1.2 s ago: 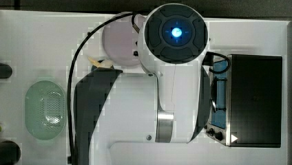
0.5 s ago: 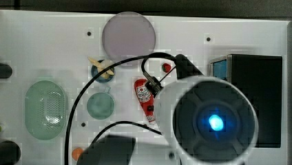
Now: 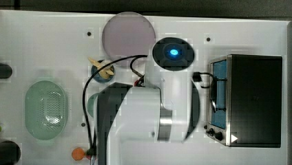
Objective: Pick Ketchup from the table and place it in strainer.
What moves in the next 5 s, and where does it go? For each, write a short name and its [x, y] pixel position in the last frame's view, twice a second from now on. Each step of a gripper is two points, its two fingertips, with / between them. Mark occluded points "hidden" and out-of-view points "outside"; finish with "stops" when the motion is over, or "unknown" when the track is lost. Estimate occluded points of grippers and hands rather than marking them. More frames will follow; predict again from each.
red ketchup bottle: [146, 100] [146, 100] [146, 100] hidden hidden hidden hidden [88, 86] [53, 103] [42, 108] hidden
gripper: [168, 110]/[146, 96] [163, 103]/[141, 99] [162, 94]/[141, 93] [157, 95]/[138, 97] [153, 101]/[138, 103] [153, 99]/[140, 101] [152, 91]/[134, 94] [97, 88]/[77, 91] [51, 107]/[33, 108] [55, 114]/[34, 112] [58, 109]/[35, 104]

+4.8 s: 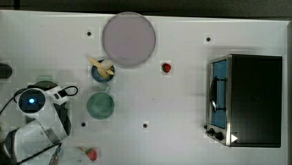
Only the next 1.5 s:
gripper: [60, 112]/[39, 109] [51, 106]/[25, 99] [63, 110]/[34, 97] [138, 91]/[116, 67]

